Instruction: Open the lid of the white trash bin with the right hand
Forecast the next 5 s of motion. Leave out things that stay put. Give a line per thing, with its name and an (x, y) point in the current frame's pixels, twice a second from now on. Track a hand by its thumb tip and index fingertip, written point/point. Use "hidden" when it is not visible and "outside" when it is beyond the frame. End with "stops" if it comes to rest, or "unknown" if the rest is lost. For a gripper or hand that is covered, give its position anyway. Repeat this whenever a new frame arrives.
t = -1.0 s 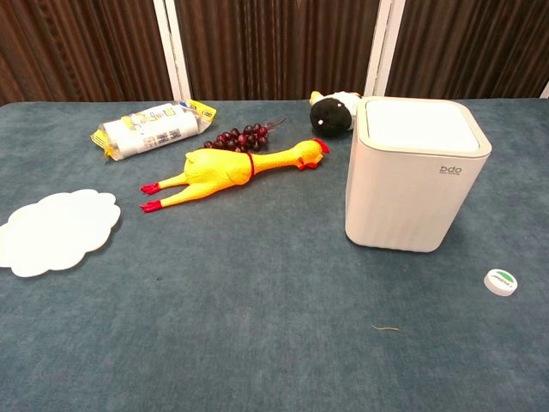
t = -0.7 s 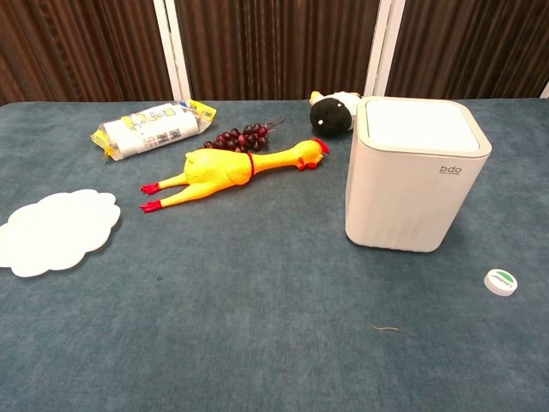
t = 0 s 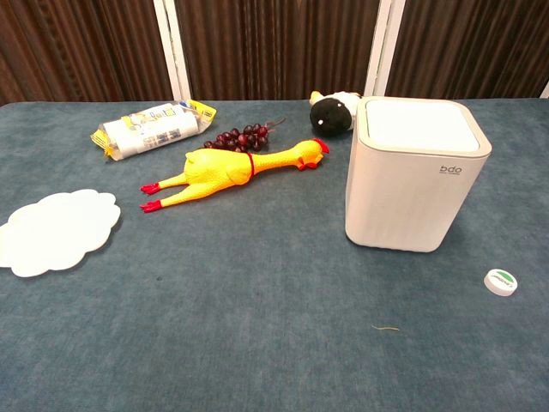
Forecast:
white trash bin lid: (419, 124) (419, 124) (419, 124) (422, 116) (423, 92) (420, 80) stops
white and green bottle cap: (500, 282) (500, 282) (500, 282) (500, 282) (500, 282) (500, 282) (500, 282) (500, 282) (500, 282) (501, 281) (511, 255)
right robot hand: outside (526, 136)/(462, 121) (486, 146)/(425, 131) (494, 130)/(435, 111) (527, 138)/(488, 109) (547, 203)/(537, 169) (547, 246)/(527, 210) (534, 278)/(499, 243) (511, 292)/(478, 260) (504, 296)/(478, 268) (512, 272)/(498, 248)

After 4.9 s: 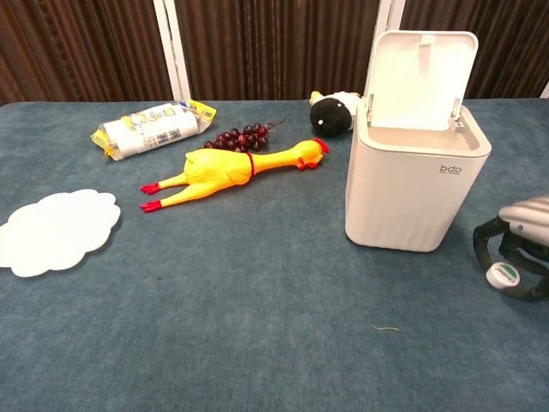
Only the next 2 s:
white and green bottle cap: (503, 276) (546, 175) (467, 121) hidden hidden
right robot hand: (503, 291)/(488, 268) (547, 197)/(536, 167) (463, 140)/(453, 113) (485, 112)/(497, 78) outside

